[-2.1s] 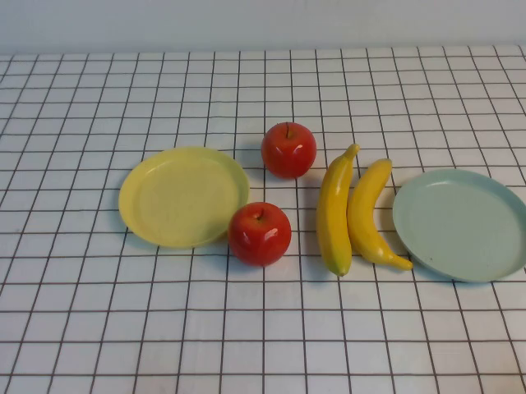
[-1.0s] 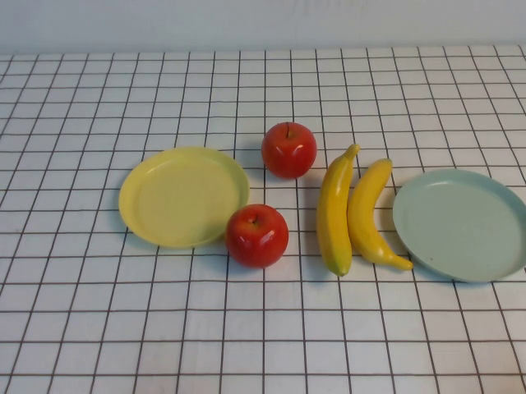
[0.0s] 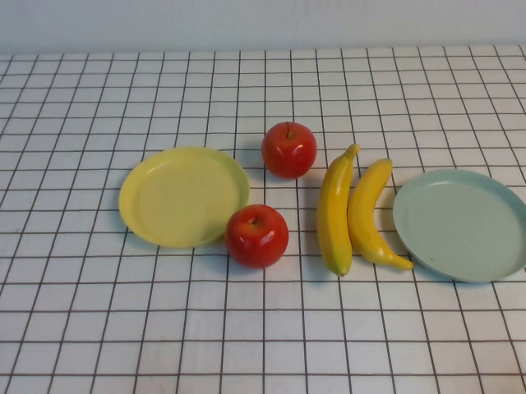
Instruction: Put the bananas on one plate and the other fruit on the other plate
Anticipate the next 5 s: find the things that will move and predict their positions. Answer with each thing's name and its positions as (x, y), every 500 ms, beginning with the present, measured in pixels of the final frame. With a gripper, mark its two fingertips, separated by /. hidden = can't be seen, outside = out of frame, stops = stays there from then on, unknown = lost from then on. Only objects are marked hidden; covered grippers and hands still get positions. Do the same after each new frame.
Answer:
red apple: (256, 236) (256, 236) (256, 236) (256, 236) (256, 236) (257, 235) (260, 233) (264, 231) (268, 228) (268, 228) (258, 222)
robot's left gripper: outside outside outside outside (93, 201)/(142, 226) (220, 204)/(269, 234) (244, 212)/(286, 243) (253, 207)/(294, 239) (248, 203)/(289, 235) (245, 205)/(286, 238) (250, 209)/(287, 235)

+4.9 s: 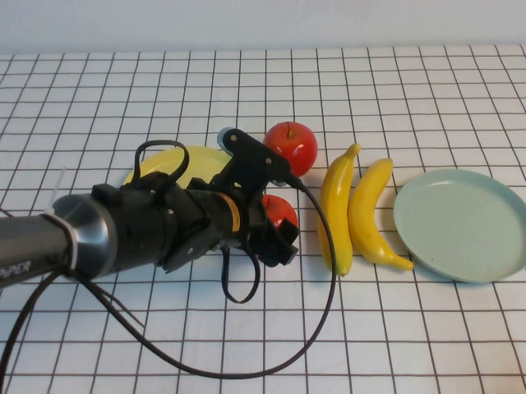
red apple: (268, 225) (216, 209) (164, 194) (144, 189) (145, 186) (158, 179) (173, 168) (188, 158) (171, 161) (147, 166) (141, 185)
robot's left gripper: (249, 208)/(288, 236) (241, 172)/(279, 202) (133, 158)/(177, 172) (122, 180)/(167, 194) (120, 167)/(166, 177) (128, 164)/(179, 175) (129, 165)/(181, 173) (150, 123)/(203, 136) (227, 112)/(277, 127) (279, 124)/(323, 139) (286, 125)/(328, 140)

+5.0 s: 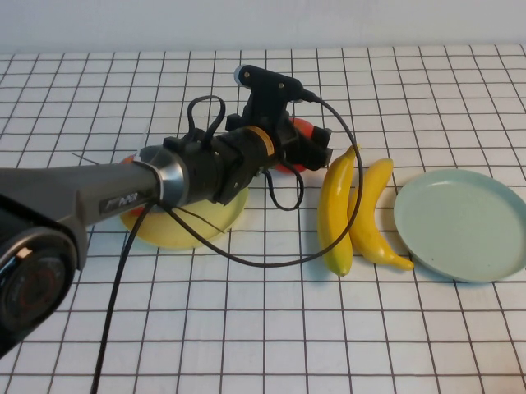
red apple: (292, 145) (288, 150) (289, 150) (290, 148) (290, 149) (269, 139) (232, 129) (211, 152) (201, 164) (206, 159) (211, 170)
robot's left gripper: (286, 125)/(328, 140) (276, 125)/(318, 144) (271, 129)/(313, 149) (275, 134)/(318, 151) (276, 137)/(314, 151) (267, 116)/(306, 132) (186, 146)/(228, 159) (190, 158)/(237, 171) (180, 139)/(228, 155) (176, 156)/(225, 168) (180, 154)/(231, 164)

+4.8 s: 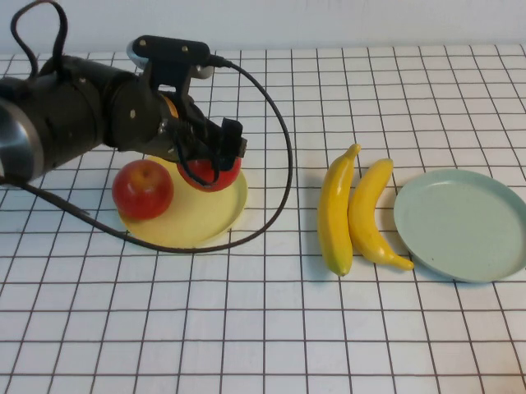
red apple: (210, 162) (212, 181) (217, 169) (218, 169) (219, 170) (219, 176) (219, 181) (221, 182) (221, 178) stops
robot's left gripper: (184, 139)/(235, 150) (167, 153)/(219, 166) (171, 119)/(181, 120) (59, 194)/(60, 194) outside outside outside outside stops

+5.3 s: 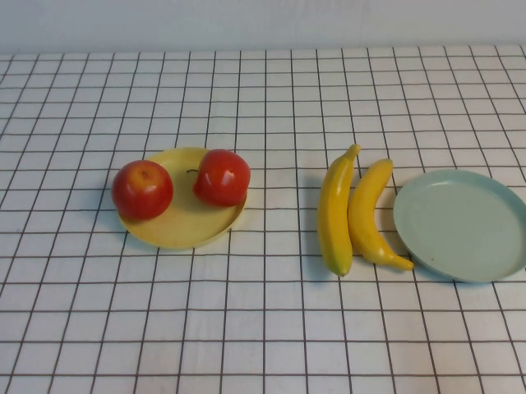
long yellow banana: (335, 210) (335, 210) (335, 210) (335, 211) (334, 214) (384, 210) (469, 199) (475, 221) (447, 220) (436, 220) (436, 220)
curved yellow banana: (371, 217) (371, 217) (371, 217) (371, 216) (371, 215) (372, 214) (372, 214) (372, 214) (372, 214) (372, 214) (368, 182)
robot's right gripper: outside outside (391, 228)/(394, 227) (320, 210)/(358, 200) (303, 235)/(339, 229) (310, 207)/(334, 201) (451, 211)/(479, 209) (459, 223)/(499, 224) (393, 171)/(437, 167) (339, 236)/(378, 226) (343, 236)/(365, 230)

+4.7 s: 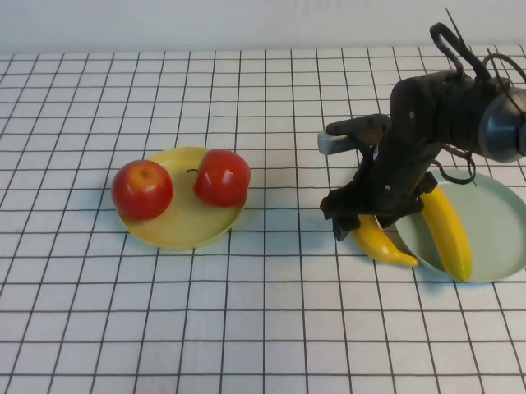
curved yellow banana: (372, 214) (365, 160) (463, 185) (494, 209) (493, 217) stops
robot's right gripper: (340, 233)/(377, 223) (346, 190)/(369, 183) (472, 211)/(500, 208) (467, 230)/(500, 228) (470, 176)/(492, 174) outside outside outside outside outside outside

